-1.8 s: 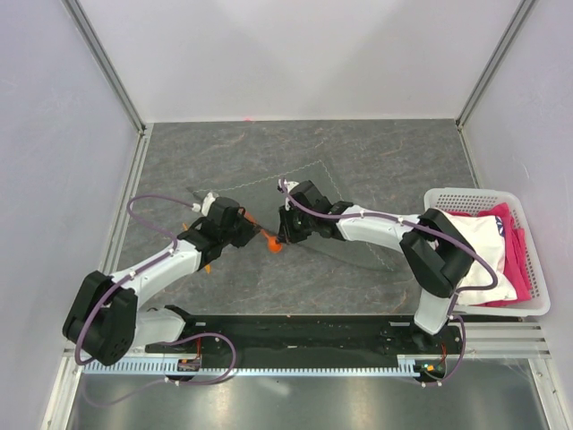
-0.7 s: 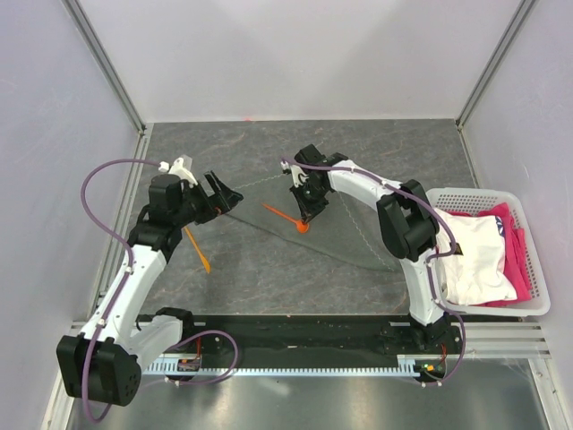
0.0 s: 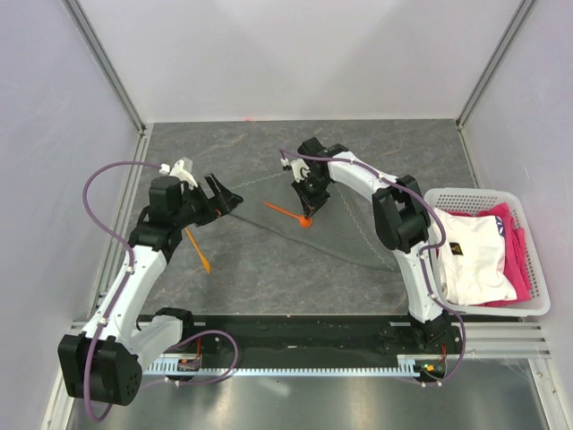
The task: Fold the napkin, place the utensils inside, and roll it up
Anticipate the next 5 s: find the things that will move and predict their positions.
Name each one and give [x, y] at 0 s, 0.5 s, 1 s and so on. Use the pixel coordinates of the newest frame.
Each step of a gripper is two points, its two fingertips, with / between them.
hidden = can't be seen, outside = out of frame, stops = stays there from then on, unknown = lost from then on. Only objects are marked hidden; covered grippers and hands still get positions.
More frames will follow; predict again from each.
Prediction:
light orange plastic knife: [198, 250] [198, 250] [198, 250] [198, 250] [199, 250] [207, 247] [235, 238] [266, 220] [276, 215] [280, 219] [282, 220]
robot's left gripper: [220, 209]/[241, 198] [213, 229]/[235, 217] [190, 254]/[207, 240] [189, 253]/[198, 245] [191, 248]/[196, 243] [203, 240]/[203, 240] [224, 236]/[224, 236] [263, 212]/[263, 212] [273, 210]/[273, 210] [276, 216]/[276, 216] [277, 216]/[277, 216]
robot's right gripper: [308, 217]/[308, 217] [308, 214]/[316, 209] [309, 201]/[321, 194] [308, 202]/[320, 195] [307, 197]/[319, 190] [307, 194]/[318, 187] [307, 195]/[318, 188] stops

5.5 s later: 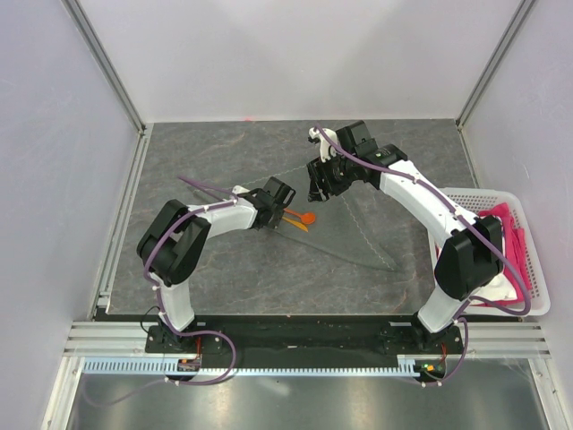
robot's left gripper: [279, 215]/[279, 215] [280, 218]/[283, 213] [278, 218]/[288, 197] [201, 214]/[210, 193] [185, 207]/[190, 197] [192, 198]/[197, 190] [191, 198]/[195, 189] [193, 196]/[195, 192] [194, 193]/[194, 193] [199, 182]/[199, 182] [255, 182]/[255, 182]
robot's right gripper: [310, 198]/[321, 191] [310, 198]/[322, 191] [314, 204]/[328, 197] [321, 228]/[337, 223] [318, 222]/[335, 219] stops

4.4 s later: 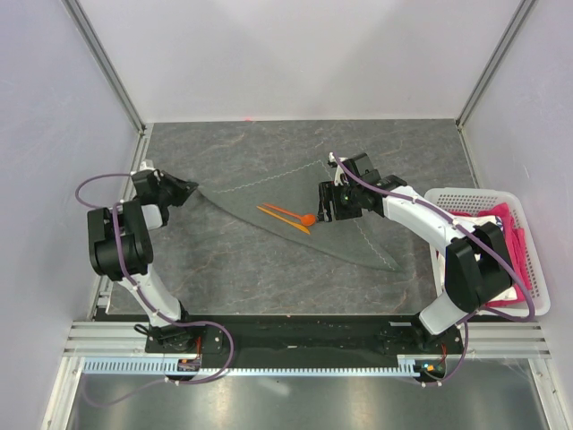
grey cloth napkin: [305, 211] [311, 213] [314, 215] stops
robot's left gripper: [197, 184]/[197, 184] [246, 179]/[246, 179] [288, 201]/[288, 201] [299, 214]/[299, 214] [306, 220]/[306, 220] [310, 222]/[310, 222] [311, 227]/[311, 227] [308, 228]/[315, 231] [302, 210]/[317, 215] [245, 211]/[254, 210] [245, 220]/[253, 219]
robot's right gripper: [318, 220]/[335, 217] [318, 220]/[335, 217] [319, 221]/[336, 219] [319, 221]/[337, 219] [320, 222]/[337, 220] [320, 222]/[337, 220] [320, 223]/[337, 221] [320, 223]/[338, 221] [325, 221]/[344, 219] [327, 225]/[346, 224] [327, 225]/[346, 224]

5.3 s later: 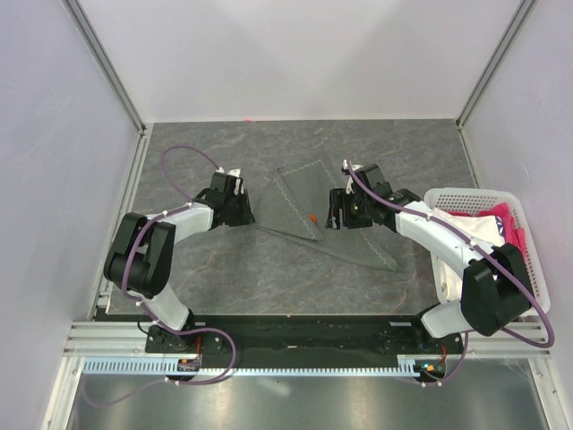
grey cloth napkin: [315, 218] [313, 218] [301, 219] [286, 221] [282, 221] [282, 221] [282, 221] [282, 221] [283, 222] [284, 222] [287, 224]
orange plastic spoon: [294, 215] [291, 215] [280, 218] [266, 222] [262, 223] [262, 223] [262, 223] [262, 223] [263, 223] [265, 224] [267, 226]
robot's left gripper: [249, 221]/[254, 220] [251, 220]/[251, 220] [218, 232]/[218, 232] [207, 226]/[229, 215] [203, 200]/[227, 190] [199, 197]/[223, 188] [199, 197]/[224, 189] [201, 197]/[226, 189] stops
robot's right gripper: [327, 225]/[346, 224] [328, 227]/[346, 226] [320, 236]/[338, 234] [330, 251]/[349, 251] [336, 259]/[355, 259] [339, 264]/[357, 265] [345, 256]/[366, 259] [360, 267]/[380, 272] [366, 266]/[381, 271] [369, 267]/[378, 271] [374, 268]/[374, 268]

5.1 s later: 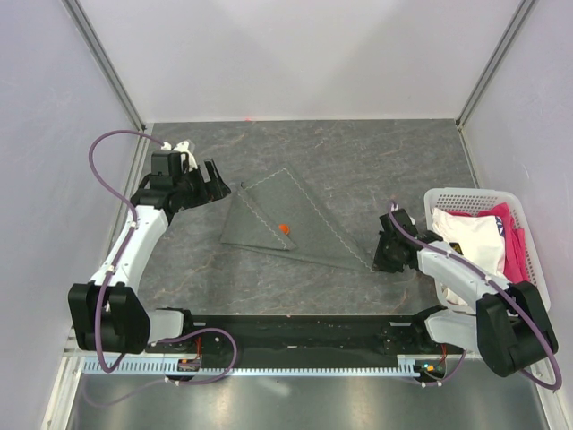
grey cloth napkin: [287, 224] [287, 222] [279, 220] [272, 219] [268, 216] stops
robot's left gripper: [205, 198]/[229, 191] [206, 198]/[230, 191] [207, 198]/[231, 191] [207, 198]/[231, 191] [207, 199]/[231, 191] [207, 199]/[230, 191] [207, 199]/[230, 191] [206, 199]/[230, 191] [205, 202]/[228, 194] [212, 228]/[230, 219] [214, 239]/[231, 229]
robot's right gripper: [374, 267]/[374, 267] [372, 248]/[372, 248] [329, 229]/[329, 229] [273, 223]/[273, 223] [254, 221]/[254, 221] [243, 221]/[243, 221] [240, 230]/[240, 230] [232, 234]/[241, 231] [241, 223]/[260, 217] [288, 242]/[306, 239] [289, 240]/[305, 238]

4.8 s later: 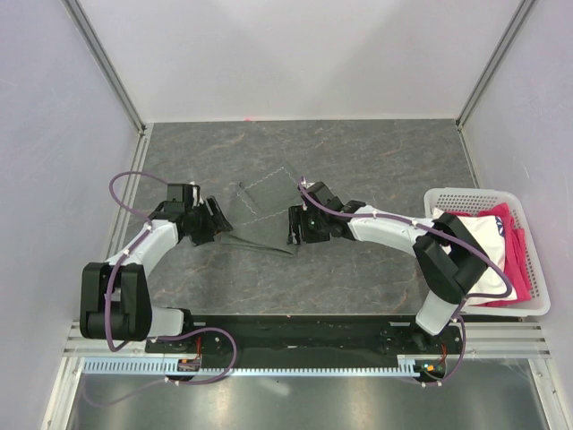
robot's left gripper: [214, 238]/[231, 228] [213, 241]/[231, 230] [217, 234]/[232, 223] [224, 229]/[225, 228] [222, 226]/[222, 226] [219, 234]/[219, 234] [212, 243]/[227, 232] [215, 246]/[232, 234] [230, 244]/[245, 234] [236, 245]/[239, 244] [243, 236]/[243, 236]
robot's right gripper: [289, 242]/[306, 240] [289, 241]/[305, 240] [289, 243]/[305, 241] [290, 246]/[306, 244] [290, 247]/[305, 245] [288, 245]/[304, 244] [288, 245]/[295, 245] [297, 242]/[297, 242] [303, 241]/[303, 241] [304, 241]/[304, 241] [304, 227]/[321, 222]

